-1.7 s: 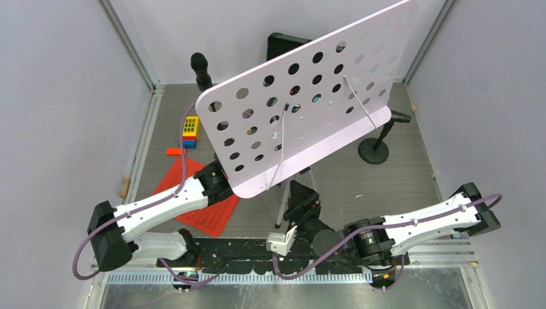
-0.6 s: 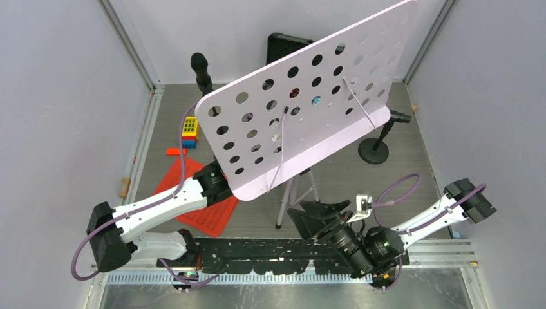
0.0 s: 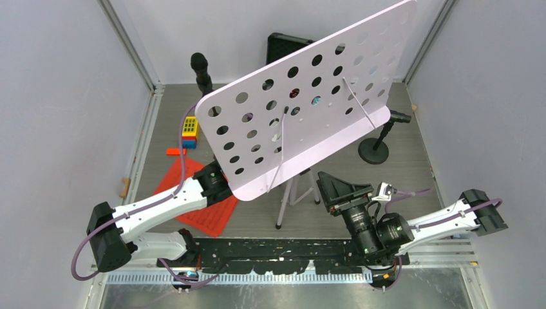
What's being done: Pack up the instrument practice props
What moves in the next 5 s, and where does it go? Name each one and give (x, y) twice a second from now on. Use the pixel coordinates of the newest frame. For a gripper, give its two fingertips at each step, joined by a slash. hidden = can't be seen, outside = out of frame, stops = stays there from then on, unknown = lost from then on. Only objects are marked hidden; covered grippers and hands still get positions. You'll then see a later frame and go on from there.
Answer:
robot's right gripper: (319, 173)/(318, 179) (312, 161)/(311, 167) (305, 168)/(305, 171) (305, 168)/(305, 169) (301, 163)/(302, 163) (302, 167)/(304, 166) (304, 171)/(305, 170) (305, 191)/(306, 175) (300, 208)/(312, 186) (297, 209)/(315, 191) (326, 184)/(326, 193)

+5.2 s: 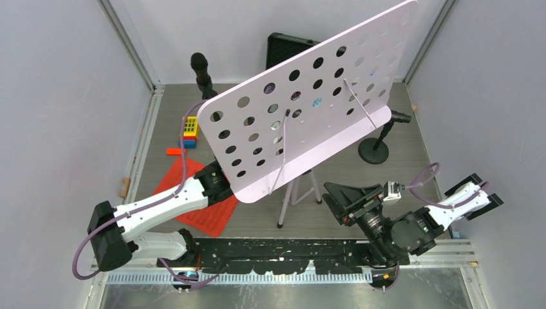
pink perforated music stand: (305, 114) (305, 114) (305, 114) (305, 112) (304, 105) (302, 103) (301, 109) (300, 110) (300, 111) (296, 113) (294, 114)
robot's right gripper: (324, 184)/(323, 194) (324, 163)/(324, 174) (307, 165)/(307, 175) (305, 170)/(305, 172) (299, 169)/(300, 170) (301, 168)/(304, 166) (306, 175)/(310, 170) (305, 183)/(319, 163) (330, 179)/(353, 160) (329, 186)/(351, 178) (323, 193)/(345, 190)

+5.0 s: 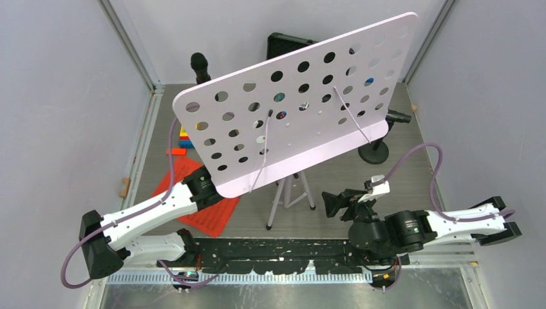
pink perforated music stand: (294, 114) (293, 114) (293, 114) (292, 114) (292, 115) (301, 117) (302, 116) (305, 117) (305, 118) (302, 114) (297, 111)
robot's left gripper: (302, 150)/(306, 156) (302, 151)/(305, 157) (302, 151)/(305, 157) (302, 151)/(305, 157) (302, 152)/(305, 158) (296, 144)/(306, 158) (302, 138)/(312, 152) (311, 140)/(314, 145) (310, 139)/(314, 146) stops
robot's right gripper: (324, 192)/(346, 189) (311, 199)/(333, 193) (302, 196)/(323, 184) (302, 182)/(310, 177) (305, 181)/(307, 179) (307, 180)/(310, 178) (308, 180)/(311, 179) (308, 180)/(311, 179) (307, 180)/(311, 178) (304, 179)/(308, 178) (298, 176)/(302, 174)

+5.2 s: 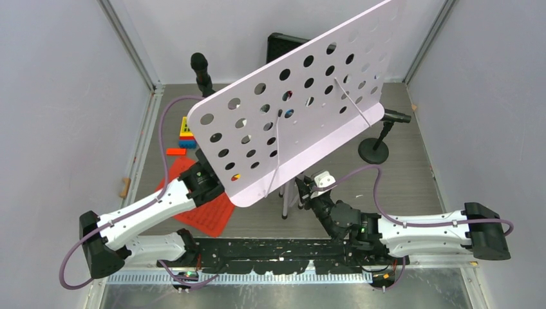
pink perforated music stand: (296, 111) (295, 112) (293, 114) (292, 115) (292, 115) (290, 117) (288, 116) (277, 116) (255, 121) (216, 123) (171, 124)
robot's left gripper: (306, 137)/(310, 144) (301, 141)/(305, 148) (301, 141)/(305, 147) (301, 141)/(305, 147) (300, 141)/(305, 147) (301, 142)/(305, 148) (298, 140)/(302, 146) (294, 139)/(299, 145) (279, 141)/(284, 146) (262, 141)/(267, 146) (234, 133)/(240, 136)
robot's right gripper: (297, 177)/(301, 174) (300, 181)/(322, 168) (298, 196)/(318, 175) (280, 189)/(301, 169) (278, 189)/(299, 171) (283, 183)/(296, 174) (281, 182)/(304, 166) (276, 185)/(299, 170) (277, 182)/(289, 174) (278, 186)/(289, 175) (274, 185)/(284, 172)

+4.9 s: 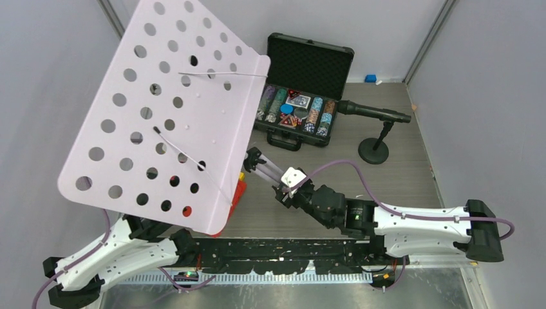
pink perforated music stand: (175, 124) (161, 125) (127, 114) (122, 119) (131, 127) (152, 131) (170, 131) (169, 140) (170, 147) (171, 150) (173, 152)
robot's left gripper: (239, 135)/(245, 138) (228, 136)/(234, 139) (197, 126)/(202, 125) (182, 129)/(188, 126) (183, 141)/(189, 136) (185, 152)/(192, 148) (192, 152)/(198, 147) (184, 167)/(190, 161) (177, 174)/(183, 168) stops
robot's right gripper: (275, 184)/(285, 171) (274, 188)/(283, 174) (260, 180)/(269, 164) (251, 173)/(258, 160) (251, 175)/(257, 164) (254, 148)/(254, 148) (257, 150)/(257, 150) (264, 155)/(264, 155) (265, 157)/(265, 157) (270, 161)/(270, 161) (274, 164)/(274, 164)

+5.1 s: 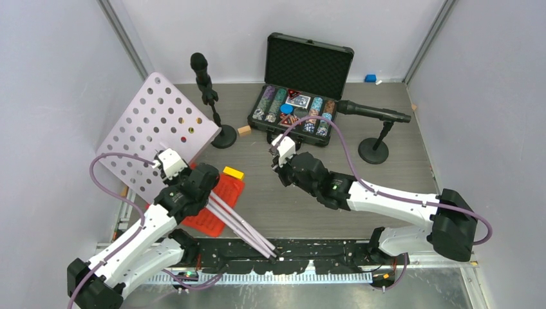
pink perforated music stand: (173, 152) (174, 155) (176, 160) (182, 165) stops
black microphone on round-base stand: (212, 102) (212, 102) (212, 102) (216, 98) (218, 97) (219, 95) (220, 94) (220, 93) (221, 90) (226, 82) (230, 74)
robot's left gripper: (175, 177)/(182, 172) (178, 175)/(185, 170) (180, 174)/(187, 170) (176, 175)/(196, 165) (172, 158)/(196, 143) (203, 147)/(227, 143) (211, 124)/(234, 122) (216, 119)/(232, 116) (221, 104)/(230, 103) (227, 96)/(232, 95) (227, 83)/(232, 82)
robot's right gripper: (275, 165)/(275, 165) (278, 165)/(278, 165) (282, 166)/(282, 166) (286, 165)/(286, 165) (284, 171)/(297, 161) (298, 173)/(311, 163) (318, 176)/(331, 167) (325, 181)/(339, 172) (330, 182)/(343, 174) (333, 184)/(347, 176) (337, 183)/(351, 176)

